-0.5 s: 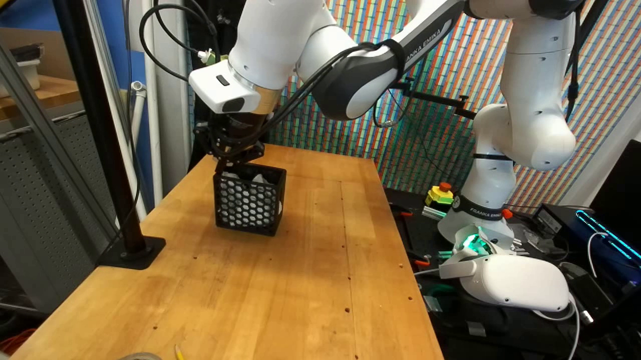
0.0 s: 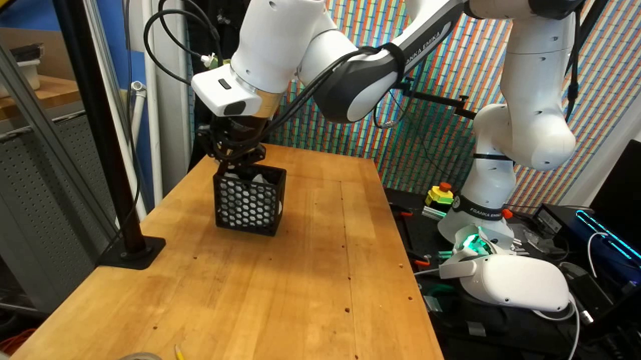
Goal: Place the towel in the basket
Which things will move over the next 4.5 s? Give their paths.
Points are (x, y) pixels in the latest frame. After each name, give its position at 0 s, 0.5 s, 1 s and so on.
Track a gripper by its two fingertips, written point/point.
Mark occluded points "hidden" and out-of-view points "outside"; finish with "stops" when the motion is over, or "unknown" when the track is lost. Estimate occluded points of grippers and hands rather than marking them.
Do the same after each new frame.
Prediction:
gripper: (219, 171)/(221, 172) (222, 174)/(224, 175) (227, 180)/(229, 180) (232, 187)/(234, 187) (235, 191)/(237, 192) (240, 202)/(242, 203) (236, 202)/(238, 202) (233, 197)/(235, 198) (232, 173)/(234, 174) (232, 156)/(247, 161)

